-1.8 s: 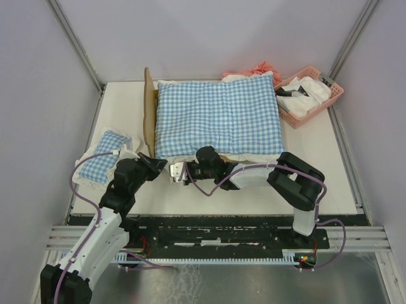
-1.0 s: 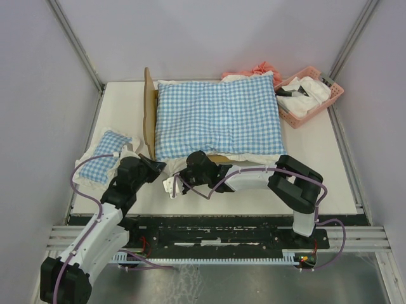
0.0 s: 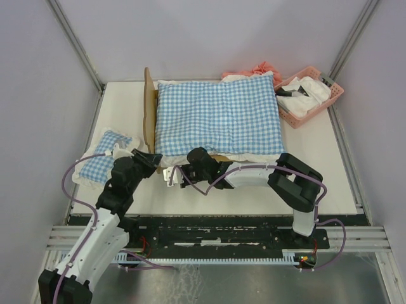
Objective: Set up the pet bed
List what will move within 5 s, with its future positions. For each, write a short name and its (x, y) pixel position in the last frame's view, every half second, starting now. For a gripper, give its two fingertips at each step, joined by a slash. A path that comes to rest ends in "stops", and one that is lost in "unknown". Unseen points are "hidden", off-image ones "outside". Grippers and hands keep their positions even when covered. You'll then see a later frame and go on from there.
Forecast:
robot's left gripper: (158, 157)/(160, 155) (161, 174)/(163, 172) (166, 180)/(169, 178) (171, 183)/(175, 181) (169, 177)/(172, 176) (164, 181)/(164, 181) (163, 184)/(163, 184) (162, 174)/(164, 173) (164, 171)/(167, 170) (166, 168)/(167, 167) (167, 165)/(167, 165)

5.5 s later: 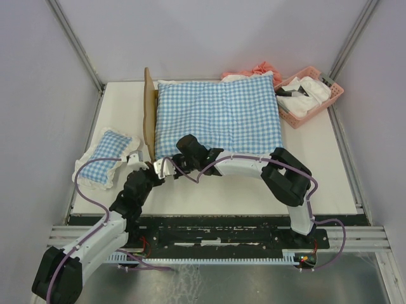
robot's left gripper: (164, 166)/(164, 166) (164, 166)/(164, 166) (165, 168)/(165, 168) (165, 168)/(165, 168) (166, 171)/(166, 171) (155, 172)/(157, 170) (150, 169)/(151, 167) (152, 169)/(154, 165) (153, 171)/(154, 168) (155, 167)/(156, 165) (157, 168)/(157, 167)
robot's right gripper: (170, 169)/(170, 169) (170, 168)/(170, 168) (169, 168)/(169, 168) (167, 167)/(167, 167) (162, 164)/(162, 164) stops

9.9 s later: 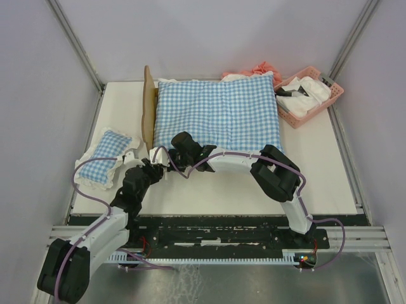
robot's left gripper: (159, 165)/(162, 164) (160, 163)/(163, 162) (160, 160)/(160, 160) (161, 164)/(161, 164) (161, 165)/(161, 165) (161, 165)/(161, 165) (161, 165)/(161, 165) (150, 166)/(152, 165) (154, 164)/(156, 163) (155, 163)/(157, 162) (147, 164)/(150, 161)

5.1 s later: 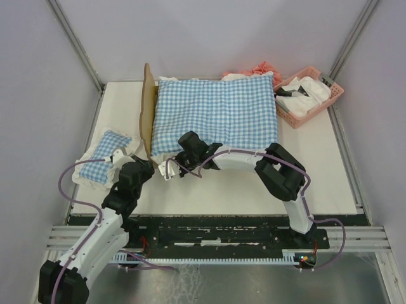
robot's left gripper: (147, 164)/(150, 162) (157, 168)/(162, 164) (165, 160)/(165, 160) (162, 154)/(162, 154) (162, 154)/(162, 154) (162, 155)/(162, 155) (162, 155)/(162, 155) (162, 155)/(162, 155) (161, 158)/(161, 158) stops
robot's right gripper: (176, 166)/(176, 166) (177, 167)/(177, 167) (177, 166)/(177, 166) (177, 172)/(176, 170) (176, 172)/(175, 169) (178, 176)/(180, 173) (174, 170)/(178, 166) (175, 172)/(174, 165) stops

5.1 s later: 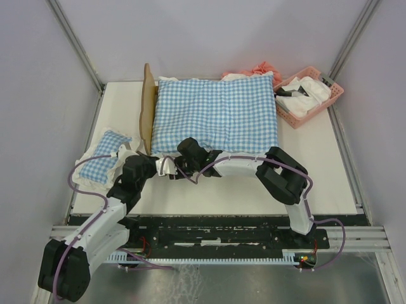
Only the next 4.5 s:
robot's left gripper: (159, 157)/(159, 157) (158, 152)/(158, 152) (153, 154)/(153, 154) (155, 154)/(158, 152) (158, 157)/(162, 156) (172, 159)/(179, 162) (177, 154)/(183, 161) (171, 153)/(176, 161) (175, 154)/(175, 154) (175, 145)/(175, 145)
robot's right gripper: (176, 174)/(175, 167) (177, 173)/(175, 165) (173, 173)/(171, 165) (182, 169)/(182, 161) (190, 164)/(191, 156) (195, 163)/(196, 155) (215, 166)/(217, 157) (222, 158)/(225, 148) (216, 163)/(218, 154) (184, 180)/(185, 171)

